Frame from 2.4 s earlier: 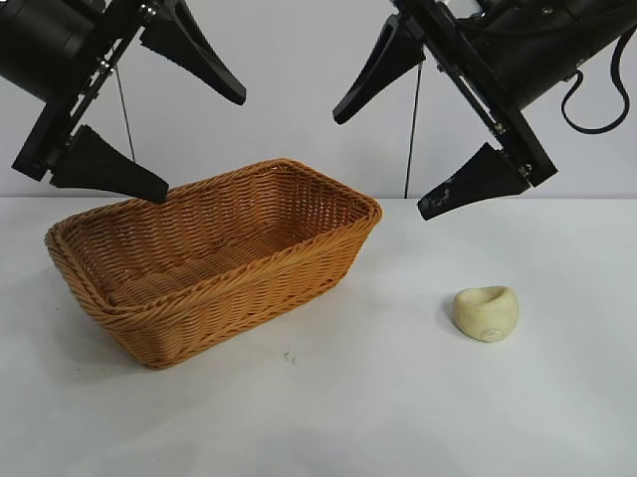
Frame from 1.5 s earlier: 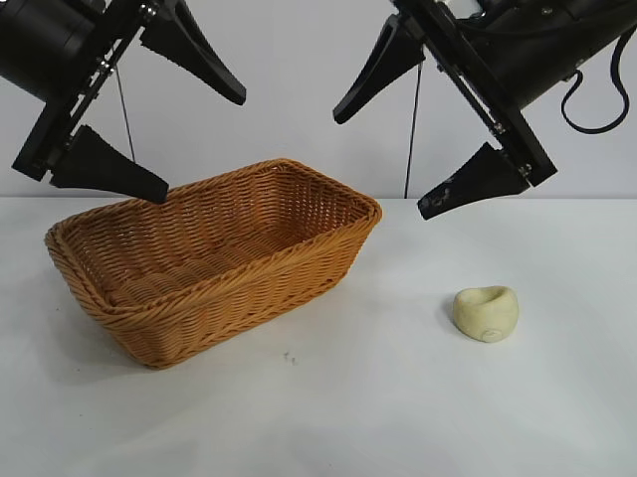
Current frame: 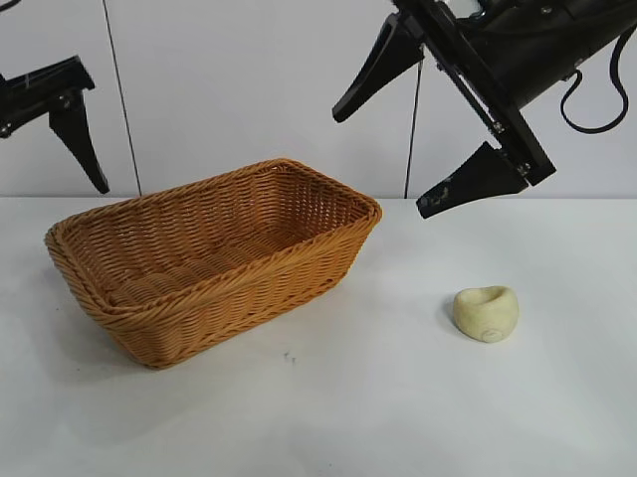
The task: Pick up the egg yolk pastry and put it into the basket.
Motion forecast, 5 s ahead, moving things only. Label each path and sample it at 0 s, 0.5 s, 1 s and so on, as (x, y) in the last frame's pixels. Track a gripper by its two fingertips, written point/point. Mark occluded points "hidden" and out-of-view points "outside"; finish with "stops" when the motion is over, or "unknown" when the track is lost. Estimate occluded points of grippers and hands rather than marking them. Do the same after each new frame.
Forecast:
brown wicker basket: (213, 260) (213, 260) (213, 260) (215, 259) (224, 253) (232, 244) (237, 229) (261, 249) (270, 274) (270, 279) (271, 282)
left gripper: (105, 192)/(0, 238) (131, 230)/(29, 282) (156, 267)/(59, 325) (145, 282)/(67, 326) (123, 280)/(80, 300) (109, 269)/(89, 273) (111, 241)/(91, 244) (141, 245)/(122, 248) (156, 267)/(134, 270) (164, 269)/(129, 275) (176, 262)/(120, 273)

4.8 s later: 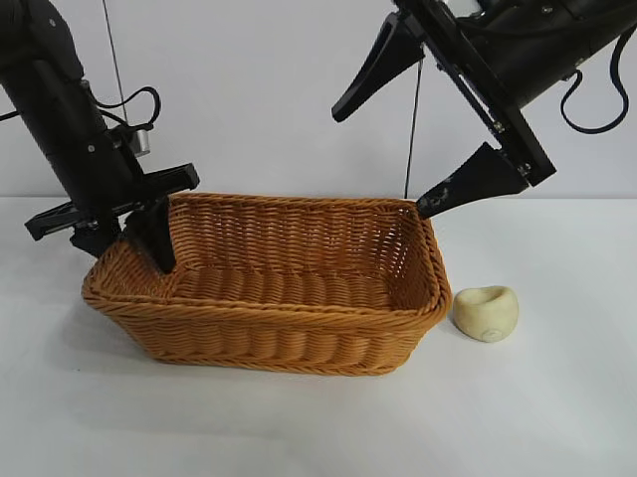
left gripper: (169, 271)/(125, 278) (185, 241)/(106, 262) (86, 213)/(34, 225) outside outside outside outside outside outside outside outside
right gripper: (335, 117)/(420, 212) (335, 117)/(420, 212) (335, 117)/(420, 212) (335, 117)/(420, 212) (335, 117)/(420, 212) (335, 117)/(420, 212) (336, 116)/(420, 210) (359, 119)/(448, 201) (438, 142)/(546, 180) (498, 153)/(609, 184) (500, 193)/(608, 225)

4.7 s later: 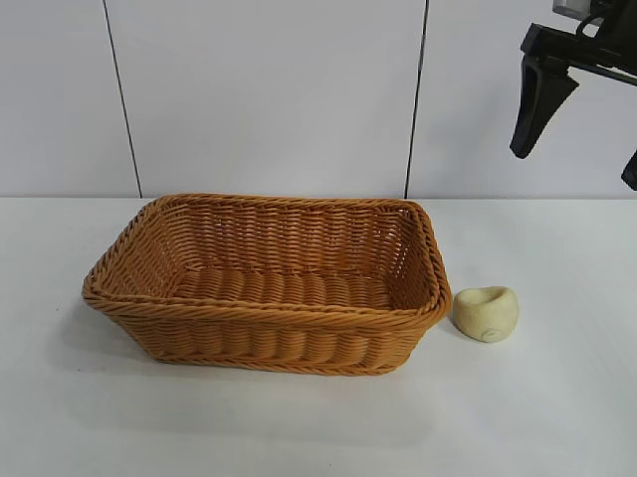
pale yellow egg yolk pastry: (486, 313) (486, 313) (486, 313) (486, 313) (489, 308) (495, 229) (449, 171) (353, 172) (308, 225) (278, 264) (276, 279)
right gripper: (519, 156)/(629, 187) (489, 214)/(594, 247) (456, 269)/(552, 308) (447, 292)/(522, 325) (477, 295)/(497, 299) (479, 217)/(499, 221) (431, 158)/(451, 162) (337, 157)/(356, 161) (294, 211)/(313, 214) (278, 235)/(309, 237) (307, 207)/(378, 205)

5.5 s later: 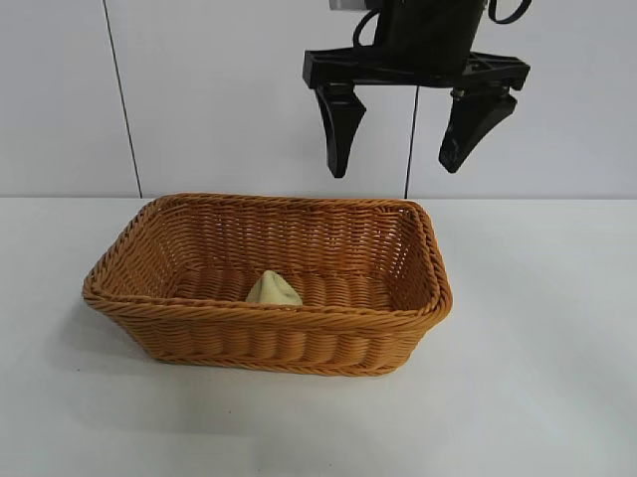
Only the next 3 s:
right gripper: (338, 177)/(450, 172) (464, 142)/(573, 144) (600, 137)/(632, 141) outside outside outside outside

